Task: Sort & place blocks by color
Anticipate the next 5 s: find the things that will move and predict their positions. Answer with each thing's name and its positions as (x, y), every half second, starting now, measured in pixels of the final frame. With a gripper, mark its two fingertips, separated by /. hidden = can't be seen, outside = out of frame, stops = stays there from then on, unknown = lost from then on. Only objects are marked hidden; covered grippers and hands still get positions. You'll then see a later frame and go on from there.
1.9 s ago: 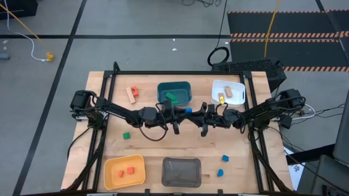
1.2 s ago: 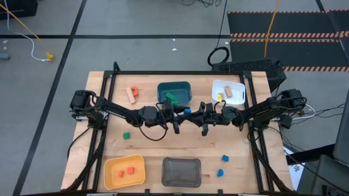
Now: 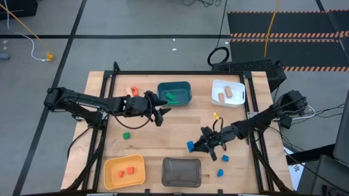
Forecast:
blue rectangular block: (191, 146) (185, 161) (181, 176) stops
blue triangular block: (225, 158) (225, 158) (225, 158) (225, 158) (225, 158) hidden hidden hidden hidden (203, 156) (196, 164)
robot's left gripper: (168, 102)/(171, 108) (165, 105)/(169, 110) (165, 113)/(168, 119) (165, 120)/(168, 126) (165, 122)/(167, 129) stops
robot's right gripper: (191, 149)/(191, 148) (188, 164)/(188, 163) (186, 175)/(185, 171) (191, 175)/(190, 168) (216, 152)/(220, 147) (221, 157)/(226, 152) (224, 161)/(229, 155) (225, 159)/(227, 156) (223, 159)/(224, 158) (208, 156)/(208, 155) (198, 165)/(198, 164)

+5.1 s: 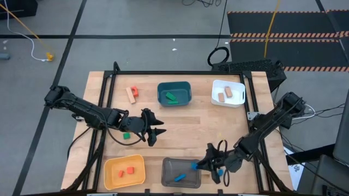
blue triangular block: (194, 166) (190, 172) (189, 174) (192, 176) stops
robot's right gripper: (197, 167)/(197, 166) (192, 174)/(192, 173) (192, 176)/(192, 174) (192, 177)/(192, 173) (200, 177)/(200, 172) (218, 167)/(223, 163) (220, 171)/(227, 171) (217, 175)/(224, 176) (219, 171)/(226, 172) (220, 169)/(227, 170) (218, 172)/(224, 173)

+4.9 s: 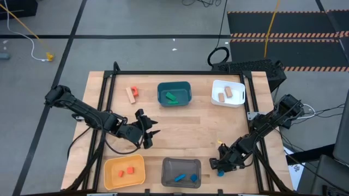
robot's right gripper: (219, 172)/(224, 172) (217, 173)/(223, 174) (214, 169)/(220, 170) (214, 168)/(219, 168) (217, 176)/(224, 177) (219, 178)/(226, 178) (218, 173)/(223, 170) (211, 176)/(211, 170) (211, 183)/(211, 177) (214, 177)/(214, 171) (215, 174)/(216, 168)

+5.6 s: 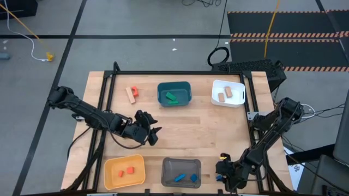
blue half-round block: (220, 177) (219, 177) (217, 175) (206, 167) (191, 170) (187, 169) (187, 166) stops
robot's left gripper: (158, 121)/(162, 127) (158, 121)/(162, 127) (158, 121)/(162, 127) (158, 121)/(162, 127) (158, 121)/(161, 127) (158, 122)/(161, 128) (156, 120)/(160, 126) (144, 103)/(150, 105) (134, 96)/(141, 97) (136, 93)/(142, 94) (135, 91)/(141, 91)
robot's right gripper: (217, 180)/(217, 173) (220, 182)/(219, 175) (218, 178)/(218, 176) (205, 169)/(205, 166) (190, 173)/(190, 170) (186, 172)/(185, 168) (186, 174)/(185, 166) (198, 153)/(198, 143) (207, 140)/(208, 133) (210, 138)/(210, 131) (210, 138)/(210, 130)

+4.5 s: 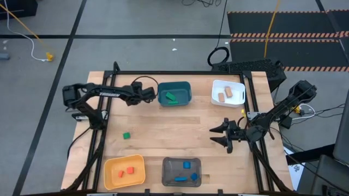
long wooden block: hidden hidden (130, 95) (130, 95) (124, 97) (121, 100) (121, 100) (121, 100) (121, 100) hidden (121, 100)
robot's left gripper: (136, 93)/(142, 94) (135, 91)/(141, 91) (133, 90)/(139, 90) (133, 93)/(139, 93) (135, 93)/(138, 93) (137, 94)/(140, 95) (147, 96)/(149, 97) (154, 113)/(154, 113) (151, 115)/(151, 116) (146, 99)/(150, 101) (130, 100)/(135, 103)

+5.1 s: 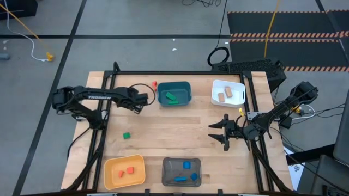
robot's left gripper: (126, 100)/(131, 103) (139, 91)/(144, 93) (149, 87)/(155, 87) (150, 87)/(156, 85) (151, 87)/(157, 86) (151, 88)/(157, 88) (152, 90)/(153, 90) (150, 90)/(152, 90) (149, 95)/(150, 95) (148, 105)/(149, 106) (149, 128)/(150, 129)

